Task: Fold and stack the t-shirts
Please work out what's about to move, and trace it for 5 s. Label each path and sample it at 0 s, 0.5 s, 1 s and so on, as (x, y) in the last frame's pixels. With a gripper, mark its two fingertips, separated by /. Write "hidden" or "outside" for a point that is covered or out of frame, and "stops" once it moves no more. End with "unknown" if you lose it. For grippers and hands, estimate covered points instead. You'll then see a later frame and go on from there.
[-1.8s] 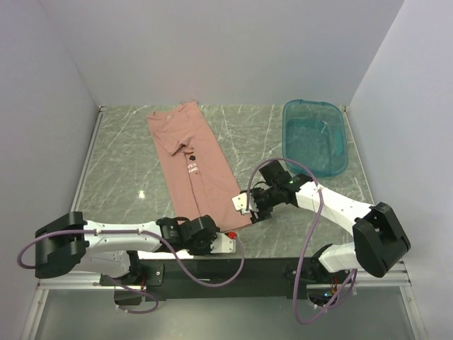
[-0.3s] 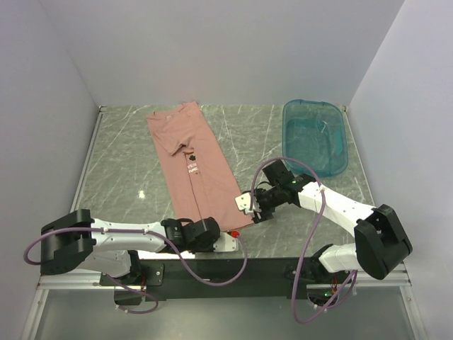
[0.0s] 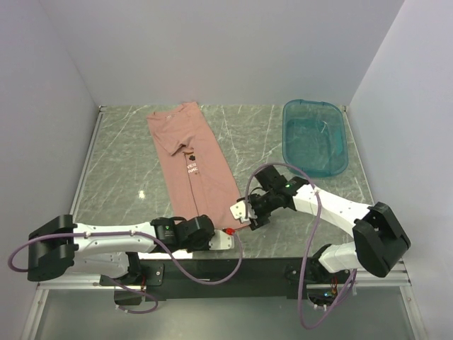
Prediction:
pink t-shirt: (197, 166) (194, 166) (192, 166) (192, 166) (193, 166) (193, 166) (193, 166) (191, 164) (190, 159) (190, 155) (190, 152)
robot's left gripper: (205, 238)/(205, 238) (200, 241)/(200, 241) (196, 244)/(196, 244) (202, 238)/(202, 238) (202, 238)/(202, 238) (199, 240)/(199, 240) (200, 239)/(200, 239) (199, 229)/(199, 229) (188, 190)/(188, 190) (179, 160)/(179, 160) (176, 154)/(176, 154)
robot's right gripper: (248, 225)/(241, 212) (247, 230)/(239, 217) (246, 231)/(239, 220) (244, 225)/(238, 212) (243, 232)/(235, 219) (236, 229)/(232, 224) (236, 227)/(236, 227) (232, 213)/(232, 213) (218, 180)/(218, 180) (209, 152)/(209, 152) (208, 144)/(208, 144)

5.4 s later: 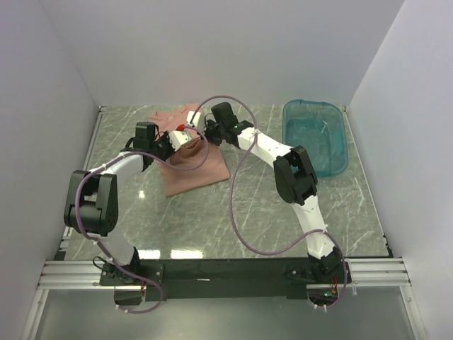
robot's left gripper: (176, 149)/(176, 149) (175, 147)/(175, 147) (172, 142)/(176, 147) (145, 121)/(166, 131) (160, 147)/(172, 147) (162, 153)/(175, 154) (161, 155)/(176, 157) (157, 152)/(171, 155) (150, 141)/(165, 143) (130, 143)/(152, 142) (159, 157)/(178, 172)
robot's right gripper: (206, 138)/(206, 138) (207, 138)/(207, 138) (207, 138)/(209, 133) (210, 138)/(217, 127) (211, 159)/(213, 152) (210, 162)/(212, 155) (210, 163)/(212, 156) (210, 163)/(212, 157) (210, 162)/(213, 156) (218, 166)/(220, 159) (235, 175)/(232, 156)

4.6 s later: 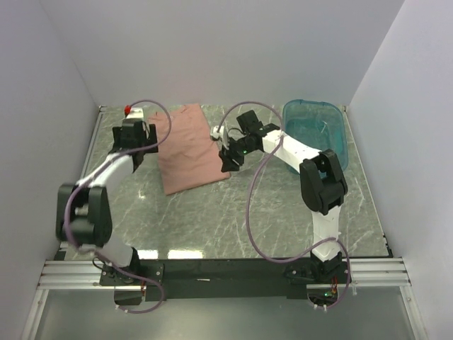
pink t-shirt: (188, 149) (188, 149) (188, 149) (188, 150) (184, 150) (185, 155) (202, 176) (202, 172) (201, 166) (201, 158) (201, 150)
robot's left gripper: (127, 145)/(151, 143) (168, 169)/(182, 188) (171, 180)/(178, 197) (173, 183)/(173, 184) (169, 186)/(169, 187) (171, 190)/(171, 191) (195, 217)/(195, 218) (191, 202)/(191, 203) (173, 172)/(173, 173) (176, 138)/(177, 139) (178, 136)/(178, 137)
robot's right gripper: (222, 171)/(223, 162) (236, 175)/(233, 156) (239, 180)/(234, 162) (228, 194)/(221, 178) (216, 182)/(214, 177) (218, 184)/(218, 184) (239, 203)/(239, 203) (230, 186)/(230, 186) (207, 154)/(207, 154) (216, 126)/(216, 126) (215, 125)/(215, 125)

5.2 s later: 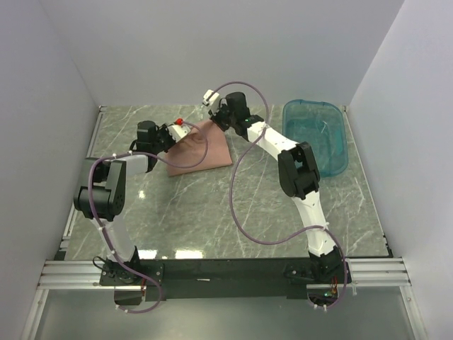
pink t-shirt: (200, 149) (195, 151) (190, 149) (190, 149) (190, 149) (190, 149) (190, 149) (190, 149) (190, 149) (189, 148) (147, 152)
robot's left gripper: (174, 133)/(175, 134) (168, 138)/(169, 139) (145, 127)/(159, 133) (134, 141)/(147, 135) (152, 159)/(161, 150) (156, 156)/(160, 152) (144, 162)/(152, 154) (155, 166)/(164, 158) (158, 163)/(164, 158) (164, 156)/(164, 156) (124, 161)/(124, 161)
robot's right gripper: (214, 121)/(214, 121) (209, 121)/(209, 121) (213, 122)/(221, 112) (225, 129)/(230, 117) (238, 164)/(242, 153) (246, 163)/(250, 152) (249, 166)/(254, 154) stops

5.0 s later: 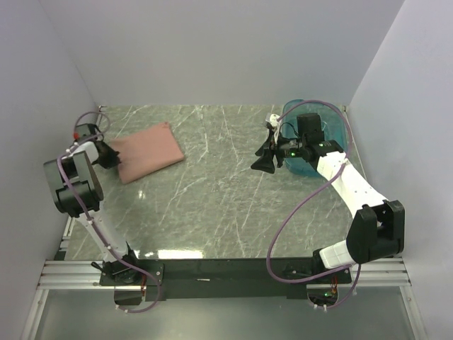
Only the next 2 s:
pink t-shirt: (147, 152) (135, 152) stops
robot's left gripper: (120, 162)/(120, 162) (90, 154)/(100, 145) (115, 139)/(134, 127) (138, 144)/(163, 146) (137, 158)/(162, 158)
robot's right gripper: (251, 166)/(255, 154) (252, 166)/(256, 154) (277, 160)/(289, 146) (320, 142)/(346, 144) (336, 145)/(361, 154)

